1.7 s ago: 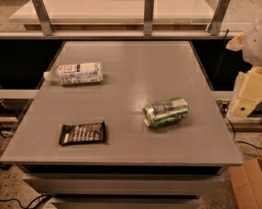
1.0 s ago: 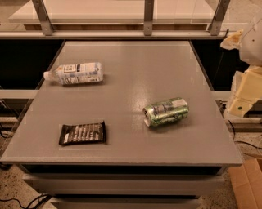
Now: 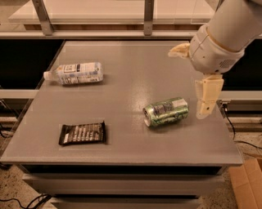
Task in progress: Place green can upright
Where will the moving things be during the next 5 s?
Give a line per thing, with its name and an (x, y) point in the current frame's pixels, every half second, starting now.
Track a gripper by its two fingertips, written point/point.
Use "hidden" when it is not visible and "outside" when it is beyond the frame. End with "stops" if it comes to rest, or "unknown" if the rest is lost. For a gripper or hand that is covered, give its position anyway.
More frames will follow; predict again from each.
green soda can: (166, 112) (166, 112) (166, 112) (166, 112) (166, 112) (165, 111) (165, 109) (167, 103) (170, 98) (167, 95) (164, 91)
robot gripper: (169, 54)/(200, 118) (155, 68)/(193, 125) (146, 77)/(186, 132) (139, 84)/(178, 138) (134, 87)/(172, 140) (134, 90)/(165, 137) (140, 98)/(157, 127) (144, 93)/(159, 120) (147, 90)/(162, 116) (144, 85)/(157, 110) (141, 80)/(153, 104)

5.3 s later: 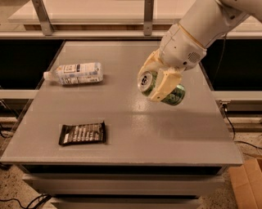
green soda can: (161, 88) (161, 91) (160, 94) (157, 98) (151, 98) (149, 96) (147, 93) (147, 92) stops
robot gripper: (138, 77)/(150, 100) (139, 79)/(148, 102) (139, 80)/(146, 104) (138, 83)/(141, 107) (135, 80)/(137, 105) (135, 77)/(136, 102) (135, 73)/(135, 98) (137, 72)/(134, 97) (138, 72)/(136, 96) stops

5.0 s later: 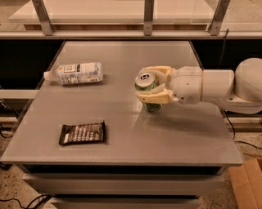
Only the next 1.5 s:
green soda can: (149, 92) (152, 90) (154, 89) (154, 89)
robot gripper: (139, 72)/(137, 96) (148, 65)/(140, 108) (154, 57)/(143, 115) (155, 55)/(144, 114)

